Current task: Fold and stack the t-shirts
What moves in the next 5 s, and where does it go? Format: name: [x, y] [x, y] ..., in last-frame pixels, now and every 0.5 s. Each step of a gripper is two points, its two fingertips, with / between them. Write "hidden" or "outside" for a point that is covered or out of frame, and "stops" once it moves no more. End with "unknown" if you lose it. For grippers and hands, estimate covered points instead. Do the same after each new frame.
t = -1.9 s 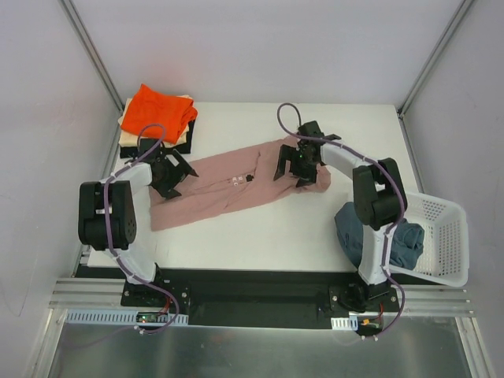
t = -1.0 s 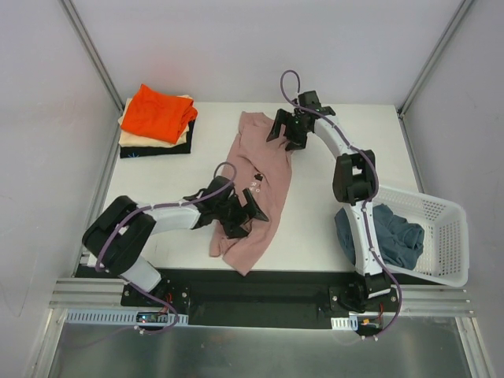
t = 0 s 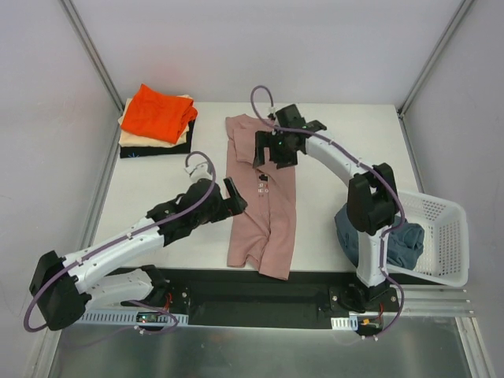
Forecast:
robot's left gripper: [219, 210]/[245, 202] [196, 221]/[220, 209] [209, 230]/[232, 219] [220, 249]/[238, 241] [230, 261]/[236, 259] [234, 261]/[235, 261] [223, 263]/[224, 262] stops
robot's right gripper: [255, 166]/[278, 167] [253, 183]/[276, 183] [253, 165]/[276, 167] [257, 171]/[281, 170] [280, 203]/[305, 203] [283, 216]/[308, 213] [284, 261]/[306, 247] [287, 268]/[300, 261] [295, 263]/[296, 262] [288, 269]/[288, 269] [286, 276]/[286, 276]

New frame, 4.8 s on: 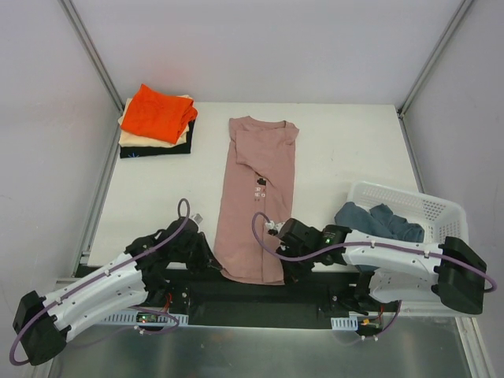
pink t-shirt: [257, 202] [258, 184] [258, 173] [259, 168] [260, 168] [260, 168] [260, 168] [260, 168] [260, 168] [258, 177] [256, 196]
robot's left gripper: [221, 267]/[221, 267] [223, 222]/[224, 221] [222, 182]/[222, 182] [229, 168]/[230, 168] [224, 168]/[238, 162] [214, 187]/[236, 177] [212, 216]/[230, 207] [220, 215]/[228, 211] [226, 209]/[226, 208] [223, 214]/[223, 214] [211, 220]/[211, 220]
robot's right gripper: [286, 282]/[286, 282] [280, 236]/[281, 236] [285, 194]/[285, 194] [293, 178]/[293, 178] [290, 174]/[298, 174] [285, 187]/[310, 186] [281, 219]/[302, 218] [280, 224]/[298, 222] [280, 219]/[291, 218] [284, 221]/[285, 221] [281, 245]/[281, 245]

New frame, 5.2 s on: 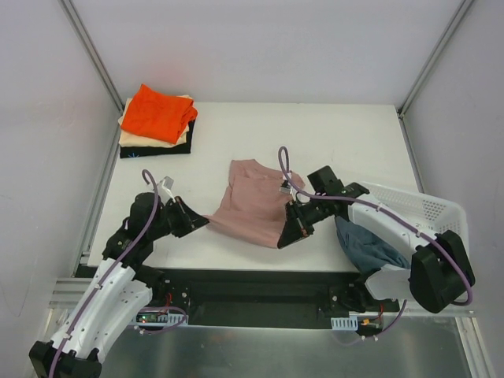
pink t-shirt: [256, 204] [254, 201] [254, 198] [258, 194] [265, 191] [269, 191] [269, 191] [270, 193] [273, 203] stops
robot's left gripper: [207, 219]/[207, 219] [204, 198]/[204, 198] [212, 175]/[212, 175] [227, 156]/[228, 156] [243, 154]/[244, 154] [236, 158]/[255, 149] [237, 168]/[255, 159] [239, 192]/[257, 182] [239, 218]/[258, 211] [223, 193]/[248, 188] [226, 196]/[246, 192]
robot's right gripper: [278, 246]/[278, 246] [282, 223]/[282, 223] [291, 204]/[291, 204] [296, 189]/[296, 189] [301, 187]/[301, 187] [298, 186]/[316, 193] [280, 183]/[298, 185] [282, 180]/[300, 187] [282, 186]/[300, 189] [306, 171]/[330, 169] [332, 177]/[361, 179]

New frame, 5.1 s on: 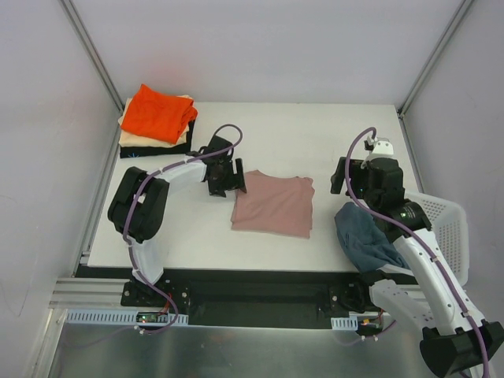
pink t-shirt: [273, 205] [276, 206] [251, 187] [200, 148] [178, 127] [170, 114] [164, 109] [158, 105] [156, 107] stops
robot's left gripper: [227, 195]/[246, 191] [243, 201]/[251, 200] [229, 187]/[230, 187] [183, 131]/[184, 131] [165, 94]/[166, 94] [158, 81]/[159, 82] [138, 78]/[139, 79] [138, 73]/[139, 73] [127, 83]/[128, 83] [123, 92]/[127, 92] [109, 93]/[135, 93]

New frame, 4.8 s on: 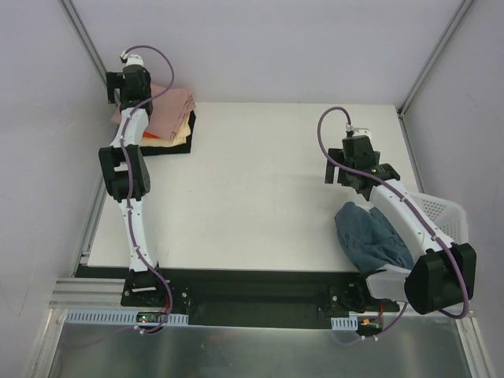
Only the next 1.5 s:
robot's left gripper: [109, 92]/[134, 92] [136, 88]/[164, 87] [167, 148]/[196, 141] [168, 177]/[195, 167]
robot's right gripper: [332, 176]/[361, 178] [337, 178]/[366, 181] [330, 197]/[357, 200] [326, 195]/[352, 198]

